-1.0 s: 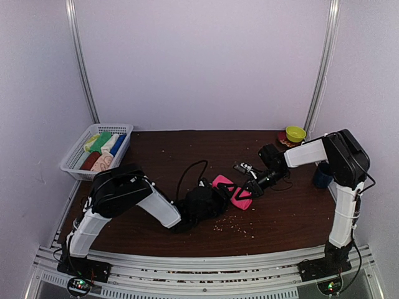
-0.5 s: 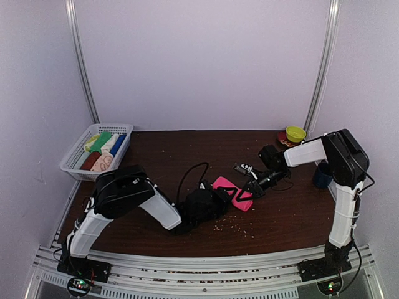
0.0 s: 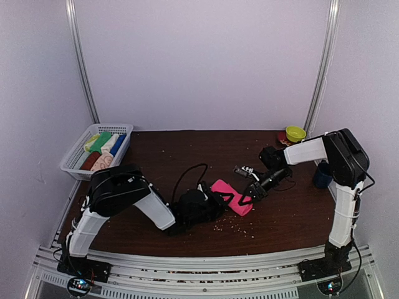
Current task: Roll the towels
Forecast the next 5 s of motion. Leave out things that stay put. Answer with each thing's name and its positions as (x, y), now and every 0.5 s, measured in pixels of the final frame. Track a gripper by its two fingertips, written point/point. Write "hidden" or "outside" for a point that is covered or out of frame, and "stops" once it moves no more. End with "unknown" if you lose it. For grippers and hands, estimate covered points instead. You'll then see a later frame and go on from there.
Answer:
pink rolled towel: (231, 197) (218, 198) (195, 189) (145, 143) (108, 134) (97, 144) (102, 152) (118, 158) (130, 144) (140, 130) (144, 139)
white basket of rolled towels: (99, 153) (99, 153) (99, 153) (99, 153) (99, 153) (99, 153) (99, 153) (107, 158) (116, 163) stops
left gripper: (234, 195)/(230, 203) (220, 197)/(216, 204) (197, 189)/(194, 193) (148, 143)/(146, 147) (111, 133)/(109, 138) (101, 145)/(98, 147) (108, 156)/(105, 157) (125, 162)/(121, 163) (137, 146)/(134, 149) (143, 130)/(140, 135) (144, 137)/(141, 144)
right gripper: (239, 204)/(243, 204) (251, 197)/(254, 198) (256, 195)/(258, 196) (256, 195)/(258, 196) (256, 195)/(259, 196) (256, 195)/(259, 196) (257, 195)/(259, 197) stops

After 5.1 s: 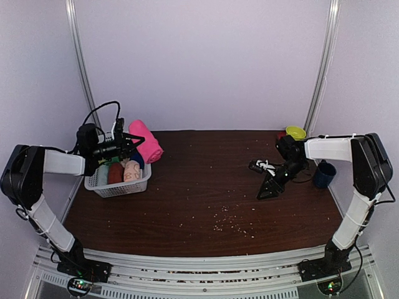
pink rolled towel: (145, 141) (147, 147) (143, 152) (141, 158) (138, 165) (138, 167) stops
left gripper: (145, 138)/(141, 147) (145, 144)/(142, 153) (142, 149)/(139, 157) (140, 156)/(136, 164) (139, 166)/(134, 171) (140, 169)/(132, 174) (143, 170)/(130, 176) (141, 167)/(126, 170) (137, 159)/(124, 162) (140, 163)/(128, 167) (150, 161)/(139, 168)
right gripper: (257, 198)/(259, 199) (257, 198)/(259, 199) (257, 198)/(259, 199) (257, 198)/(259, 199) (257, 198)/(259, 199) (257, 198)/(259, 199) (257, 198)/(259, 199) (257, 198)/(259, 199) (257, 198)/(259, 199) (259, 196)/(261, 198) (269, 177)/(276, 184)

